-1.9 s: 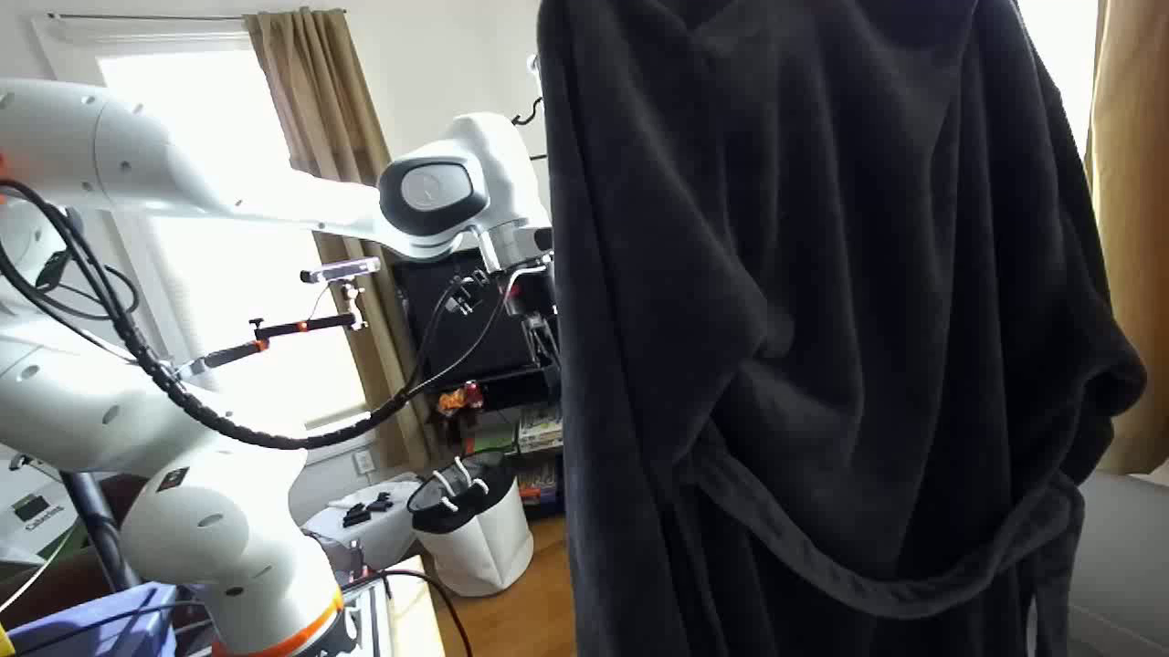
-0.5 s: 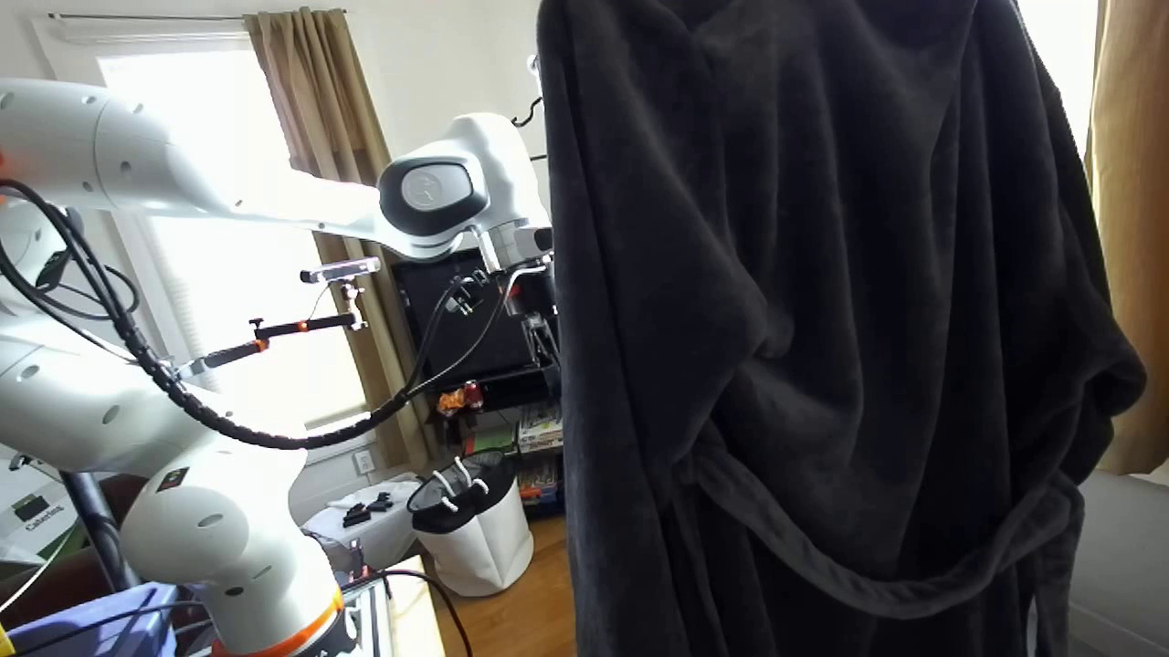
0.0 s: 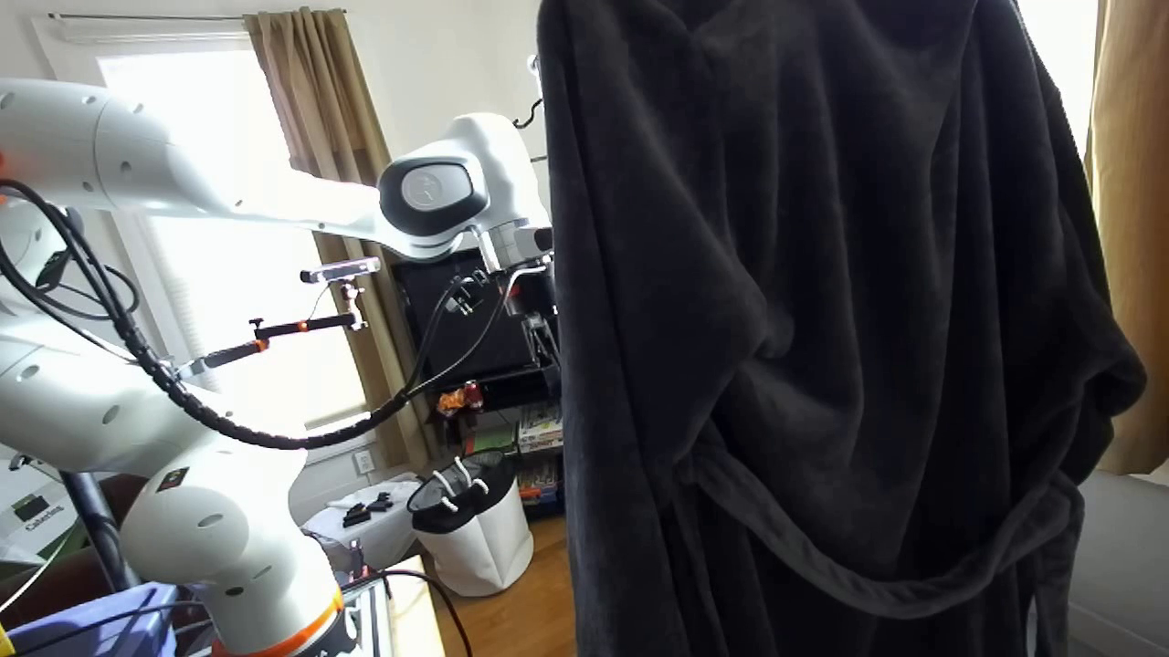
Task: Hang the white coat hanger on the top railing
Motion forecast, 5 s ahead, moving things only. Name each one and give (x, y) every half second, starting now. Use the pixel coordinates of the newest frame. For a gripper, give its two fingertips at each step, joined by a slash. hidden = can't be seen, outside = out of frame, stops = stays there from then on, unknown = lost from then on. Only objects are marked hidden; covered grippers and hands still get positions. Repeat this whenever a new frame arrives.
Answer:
gripper: (580, 400)/(560, 394) (580, 400)/(560, 394) (585, 422)/(561, 414) (615, 501)/(573, 485) (609, 558)/(567, 531) (617, 563)/(575, 537) (642, 563)/(596, 544) (628, 579)/(607, 571) (621, 568)/(618, 567) (620, 556)/(617, 555) (593, 568)/(590, 567)

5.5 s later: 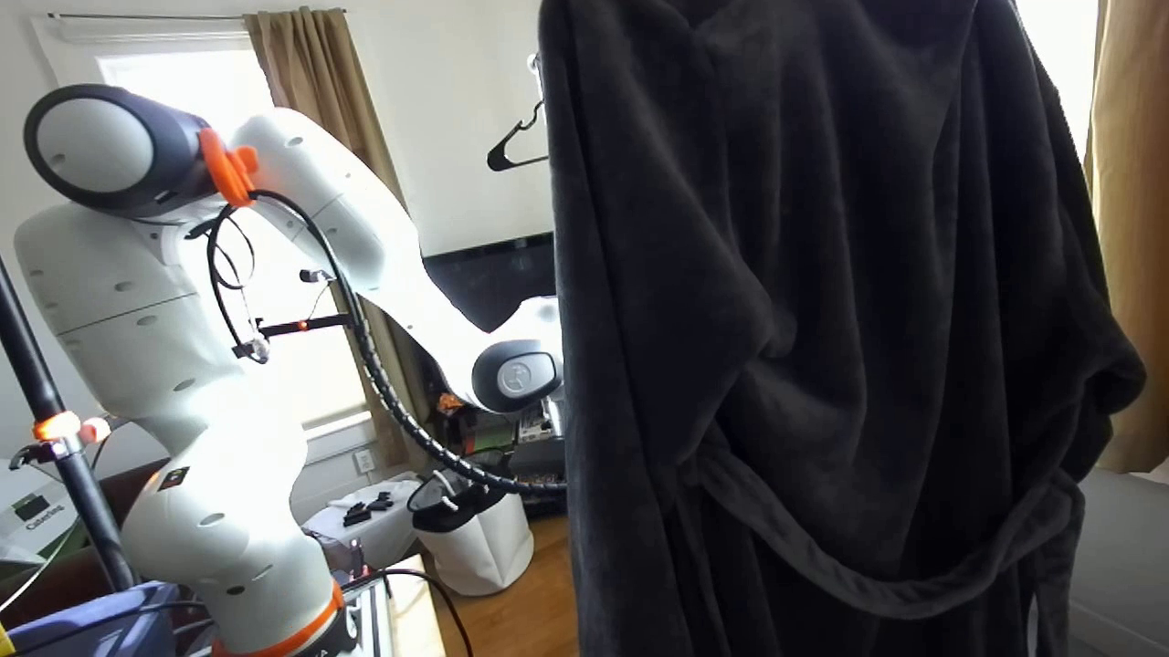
white coat hanger: hidden hidden hidden (624, 412) (620, 400) (605, 314) (574, 213) (574, 169) (575, 93) (605, 73) (608, 62)
gripper: (611, 547)/(608, 547) (613, 494)/(609, 495) (583, 456)/(580, 457) (577, 430)/(574, 430) (580, 424)/(577, 424) (565, 329)/(563, 329) (528, 230)/(526, 231) (528, 187)/(526, 189) (533, 105)/(531, 106) (571, 87)/(569, 89) (577, 64)/(567, 72)

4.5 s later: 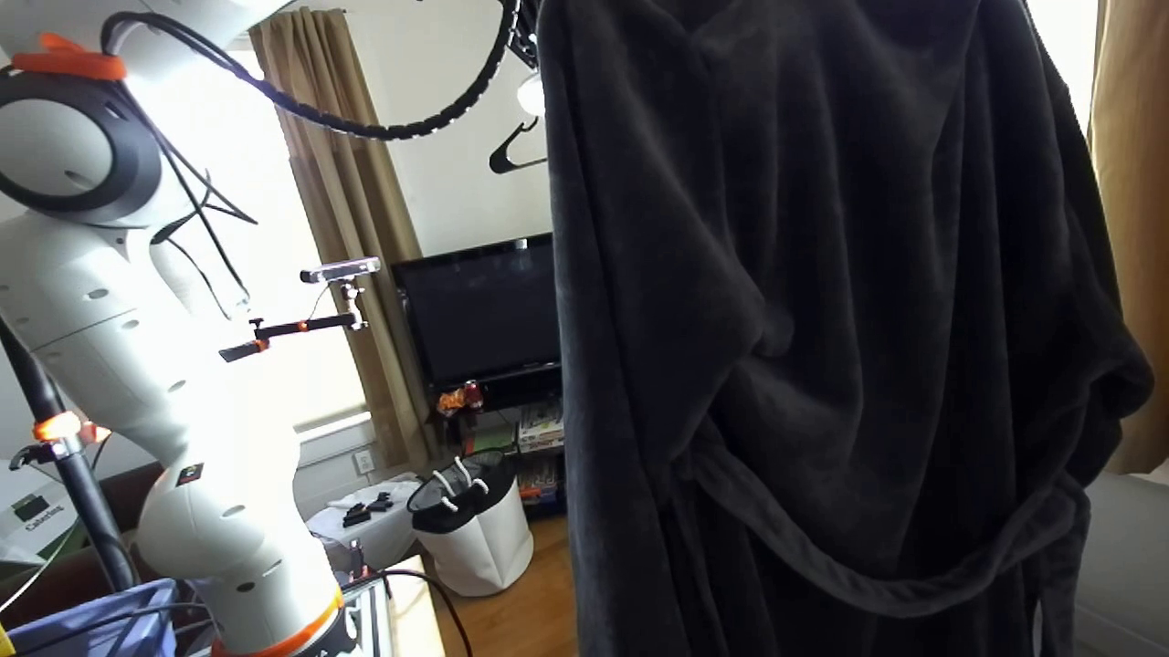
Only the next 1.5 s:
white coat hanger: (606, 71) (608, 59) (600, 38) (579, 42)
gripper: (572, 85)/(570, 87) (578, 62)/(567, 71) outside/(541, 32) outside

